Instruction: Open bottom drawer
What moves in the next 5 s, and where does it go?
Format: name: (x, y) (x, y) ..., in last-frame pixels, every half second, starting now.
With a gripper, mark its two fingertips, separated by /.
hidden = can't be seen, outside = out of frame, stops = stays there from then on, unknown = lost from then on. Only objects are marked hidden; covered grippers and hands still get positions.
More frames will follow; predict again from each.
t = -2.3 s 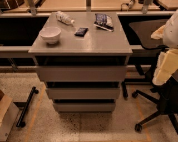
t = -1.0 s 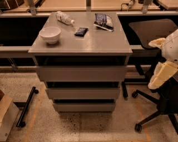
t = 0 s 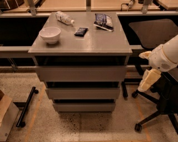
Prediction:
robot gripper: (140, 55)/(140, 90) (132, 65)/(133, 98) (125, 75)/(125, 105) (119, 83)/(119, 112) (117, 90)/(117, 116) (115, 93)/(116, 118) (113, 94)/(113, 119) (111, 95)/(111, 120) (109, 97)/(108, 121) (108, 99)/(107, 121) (107, 101)/(105, 122)

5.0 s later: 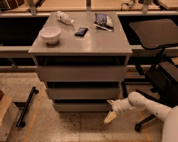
gray bottom drawer: (84, 105) (84, 105) (84, 105) (84, 105) (84, 105) (84, 105) (84, 107) (84, 110) stops
robot gripper: (107, 101)/(105, 122) (107, 101)/(105, 122) (107, 102)/(104, 121) (107, 102)/(104, 120) (108, 101)/(104, 118) (108, 100)/(102, 116) (106, 104)/(102, 115) (104, 108)/(102, 115) (102, 108)/(102, 111) (104, 107)/(100, 117) (106, 108)/(101, 121)

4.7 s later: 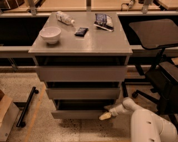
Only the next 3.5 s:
gray bottom drawer: (84, 110) (84, 110) (84, 113) (84, 115) (83, 116) (83, 117) stops
robot gripper: (104, 107)/(100, 118) (107, 108)/(102, 122) (107, 114)/(102, 128) (107, 115)/(101, 129) (107, 118)/(100, 132) (107, 121)/(99, 136) (107, 121)/(100, 138) (107, 123)/(100, 140)

